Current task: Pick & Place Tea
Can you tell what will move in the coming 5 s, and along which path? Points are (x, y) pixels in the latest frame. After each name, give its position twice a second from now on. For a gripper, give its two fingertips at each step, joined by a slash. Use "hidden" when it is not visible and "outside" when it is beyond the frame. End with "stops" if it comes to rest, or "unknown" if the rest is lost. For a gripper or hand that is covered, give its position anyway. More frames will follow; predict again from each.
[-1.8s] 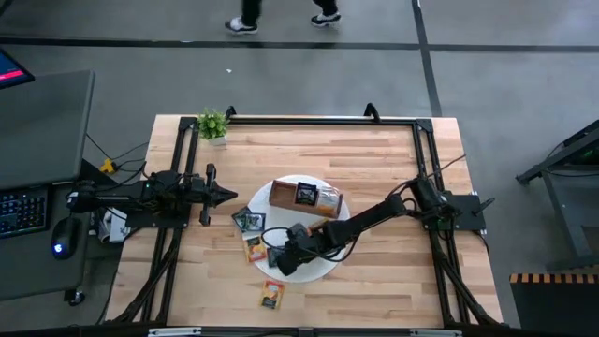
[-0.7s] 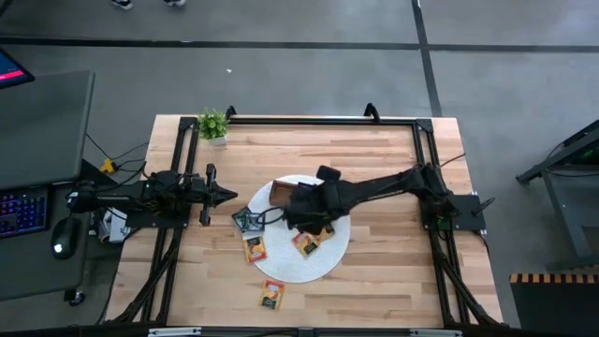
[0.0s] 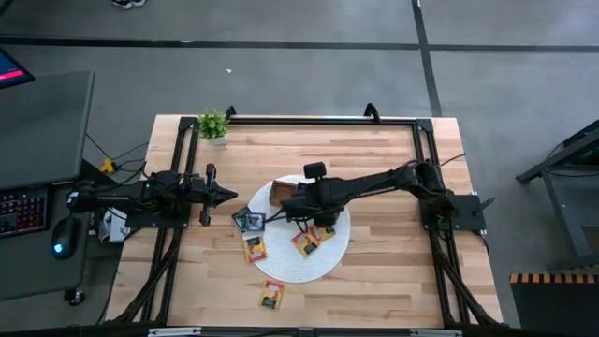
robot's right gripper: (317, 188)/(317, 188) (316, 192)/(316, 192) (314, 191)/(314, 191) (316, 192)/(316, 192) (313, 195)/(313, 192) (314, 199)/(314, 189) (319, 220)/(320, 208) (329, 259)/(326, 248) (316, 257)/(313, 246) (311, 259)/(307, 249) (310, 258)/(305, 248)

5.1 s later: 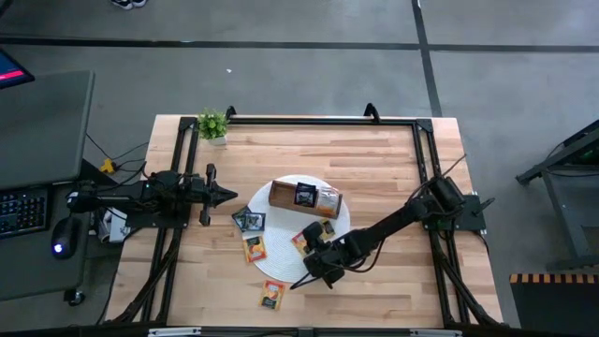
orange tea packet: (306, 242) (305, 242) (304, 240) (303, 238) (303, 236) hidden hidden (286, 190) stops
robot's right gripper: (310, 258)/(305, 248) (309, 255)/(304, 246) (306, 253)/(303, 247) (305, 250)/(305, 250) (299, 243)/(299, 243) (291, 228)/(291, 228) (288, 211)/(288, 211) (279, 187)/(279, 187) (281, 182)/(281, 182) stops

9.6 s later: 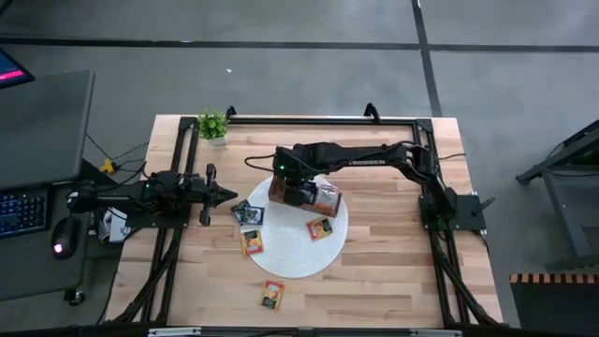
robot's right gripper: (289, 182)/(289, 179) (287, 179)/(289, 172) (294, 212)/(296, 206) (320, 234)/(324, 228) (327, 241)/(333, 239) (330, 233)/(338, 231) (326, 233)/(337, 230) (319, 233)/(330, 231) stops

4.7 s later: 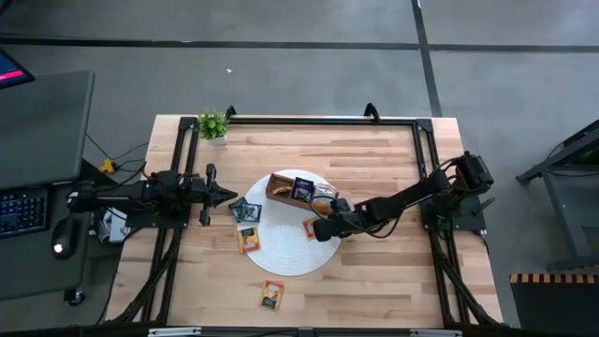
orange tea packet: (315, 227) (313, 227) (312, 226) (312, 223) (310, 225) hidden hidden (283, 188) stops
robot's right gripper: (317, 234)/(328, 232) (315, 236)/(326, 234) (319, 230)/(326, 229) (321, 225)/(323, 225) (320, 225)/(320, 225) (307, 213)/(307, 213) (294, 179)/(294, 179) (283, 171)/(283, 171) (285, 173)/(285, 173) stops

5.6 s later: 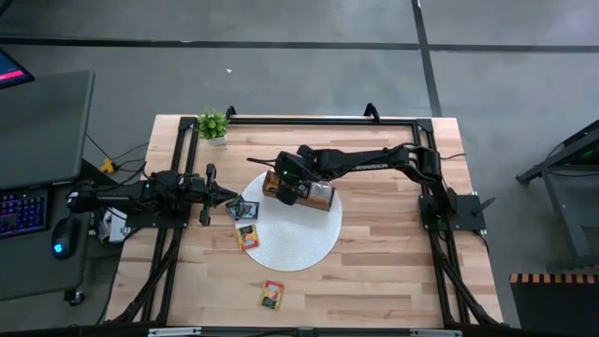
robot's right gripper: (285, 177)/(286, 176) (279, 177)/(284, 169) (276, 188)/(280, 182) (303, 189)/(303, 188) (325, 197)/(325, 197) (352, 191)/(352, 191) (369, 188)/(369, 188) (374, 185)/(374, 185) (372, 190)/(372, 190) (371, 202)/(371, 202) (373, 198)/(373, 198)

